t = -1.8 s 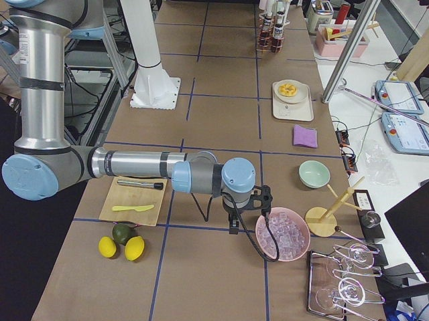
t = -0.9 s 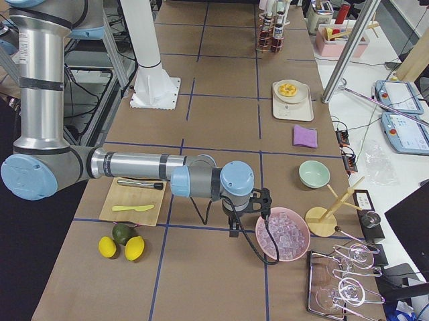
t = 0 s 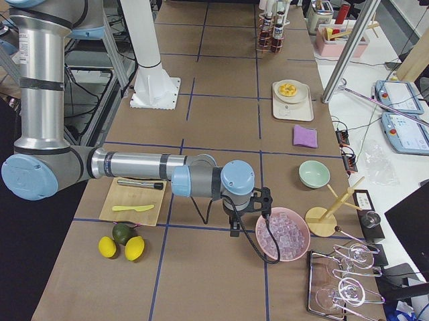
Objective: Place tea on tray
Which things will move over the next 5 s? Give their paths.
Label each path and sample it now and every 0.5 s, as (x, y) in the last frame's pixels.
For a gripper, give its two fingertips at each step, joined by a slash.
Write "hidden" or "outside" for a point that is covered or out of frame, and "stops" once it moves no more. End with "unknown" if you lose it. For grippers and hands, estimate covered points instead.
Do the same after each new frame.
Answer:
robot's left gripper: outside outside outside outside outside outside/(252, 2) (257, 3)/(257, 8) (260, 8)/(260, 15) (262, 12)/(261, 19) (264, 13)/(263, 20) (266, 10)/(266, 18)
robot's right gripper: (234, 206)/(234, 230) (235, 205)/(235, 230) (236, 205)/(236, 230) (237, 204)/(237, 228) (239, 200)/(240, 225) (241, 198)/(242, 223) stops

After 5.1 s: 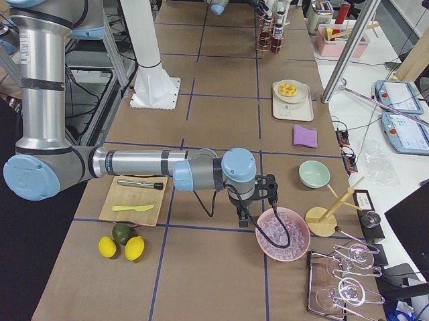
dark tea bottle with white cap: (265, 32) (265, 32) (265, 32) (266, 32) (266, 29) (266, 26) (267, 23) (267, 20) (266, 15) (266, 9) (262, 13)
robot's left gripper: (267, 11)/(267, 18) (270, 13)/(269, 19) (270, 13)/(270, 18) (270, 13)/(270, 18) (272, 14)/(272, 16) (274, 9)/(274, 12) (274, 8)/(274, 10) (274, 5)/(274, 7) outside/(274, 2) outside outside

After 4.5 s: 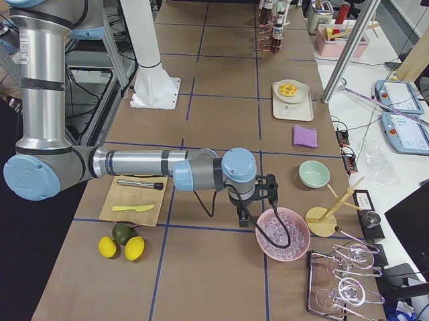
dark tea bottle with white cap: (265, 9) (261, 14) (257, 19) (248, 47) (243, 69) (242, 77) (241, 80) (239, 82) stops
robot's left gripper: outside outside (263, 7)/(263, 9) (255, 33)/(255, 36) (249, 54)/(249, 57) (249, 62)/(249, 64) (247, 64)/(247, 67) (247, 62)/(247, 67) (245, 58)/(245, 65) (245, 52)/(245, 59) (246, 39)/(245, 46)
robot's right gripper: (242, 197)/(244, 221) (242, 197)/(244, 222) (242, 198)/(243, 222) (241, 198)/(243, 223) (241, 198)/(243, 222) (241, 198)/(243, 222) (241, 198)/(243, 223) (241, 198)/(243, 223) (242, 198)/(243, 223) (243, 196)/(245, 221) (254, 177)/(256, 200)

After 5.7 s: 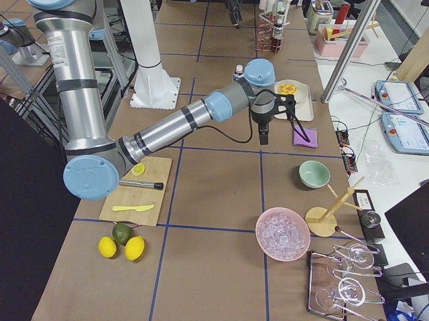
dark tea bottle with white cap: (237, 84) (237, 84) (237, 84) (237, 84) (237, 84) (237, 84) (237, 84) (237, 84) (237, 84) (239, 84) (246, 82)
robot's left gripper: (240, 20)/(238, 28) (240, 7)/(236, 15) (243, 1)/(238, 8) stops
robot's right gripper: (264, 121)/(265, 141) (260, 87)/(259, 104) (248, 68)/(247, 81) (239, 60)/(238, 72) (238, 59)/(237, 70) (240, 60)/(239, 70) (241, 63)/(241, 71) (241, 66)/(241, 73) stops

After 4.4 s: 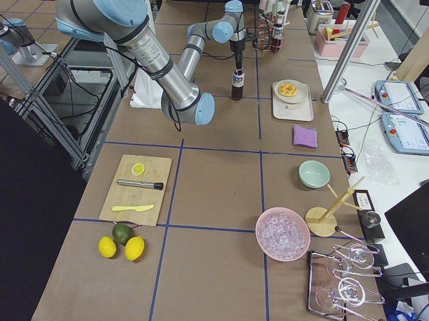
dark tea bottle with white cap: (237, 84) (245, 83) (252, 81) (260, 80) (276, 89) (291, 99) (292, 99) stops
robot's right gripper: (240, 67)/(240, 74) (239, 68)/(239, 73) (241, 65)/(241, 69) (258, 61)/(258, 65) (282, 73)/(283, 77) (294, 82)/(295, 86) (296, 83)/(297, 87) (297, 82)/(298, 86) (297, 83)/(298, 87) (297, 79)/(299, 89) (293, 71)/(295, 84)

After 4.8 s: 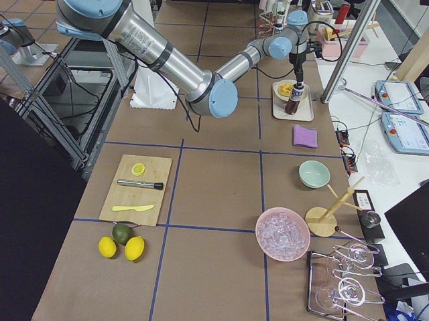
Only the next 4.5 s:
robot's right gripper: (296, 73)/(298, 85) (277, 71)/(279, 85) (256, 98)/(261, 112) (244, 143)/(252, 161) (239, 175)/(245, 197) (231, 205)/(232, 229) (232, 209)/(232, 234) (234, 210)/(235, 235) (237, 207)/(238, 233) (238, 207)/(238, 233)

